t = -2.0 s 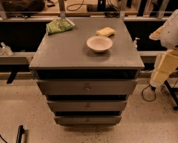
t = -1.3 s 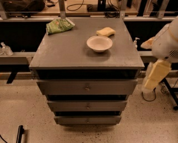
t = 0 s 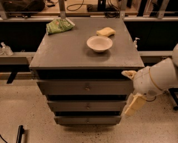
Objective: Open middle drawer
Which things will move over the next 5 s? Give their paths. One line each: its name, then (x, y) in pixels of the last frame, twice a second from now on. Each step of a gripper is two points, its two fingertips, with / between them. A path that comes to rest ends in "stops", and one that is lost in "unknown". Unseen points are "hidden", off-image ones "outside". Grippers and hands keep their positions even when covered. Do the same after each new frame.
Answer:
robot gripper: (122, 73)/(125, 116) (118, 85)/(120, 129) (117, 85)/(120, 128) (109, 99)/(114, 138) (106, 106)/(112, 142) (105, 107)/(112, 142) (105, 106)/(111, 139) (108, 103)/(113, 133) (110, 99)/(114, 128) (111, 96)/(115, 124) (112, 97)/(114, 121)

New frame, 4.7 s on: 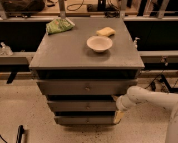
gray drawer with round knob: (87, 105) (87, 105) (87, 106) (87, 107) (87, 107) (87, 108) (87, 108) (87, 108) (87, 108) (87, 110) (87, 111)
robot gripper: (112, 96)/(115, 123) (112, 97)/(113, 120) (111, 100)/(112, 118) (110, 102)/(110, 116) (110, 104)/(111, 118) (110, 101)/(113, 123) (111, 99)/(113, 124) (111, 101)/(112, 121) (111, 105)/(111, 119) (112, 109)/(112, 118) (111, 112)/(112, 118)

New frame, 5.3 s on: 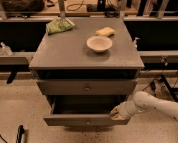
gray drawer with round knob: (87, 112) (87, 112) (87, 112) (87, 112) (87, 112) (87, 115) (87, 118) stops
robot gripper: (110, 113)/(111, 118) (109, 109)/(113, 125) (110, 102)/(117, 131) (109, 105)/(117, 132) (109, 110)/(115, 133) (110, 116)/(114, 132) (111, 122)/(113, 132) (111, 121)/(115, 133) (109, 118)/(119, 139) (109, 115)/(122, 142) (109, 111)/(122, 142)

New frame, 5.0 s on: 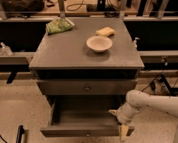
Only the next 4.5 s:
gray drawer with round knob: (87, 118) (87, 118) (87, 118) (87, 118) (87, 118) (87, 118) (87, 118) (87, 121) (87, 122) (87, 123)
robot gripper: (109, 111)/(122, 142) (110, 112)/(117, 132) (109, 113)/(113, 124) (108, 114)/(110, 117) (109, 117)/(109, 118) (109, 120)/(109, 122) (108, 124)/(109, 125) (110, 128)/(110, 129) (110, 130)/(111, 132) (110, 132)/(111, 133)

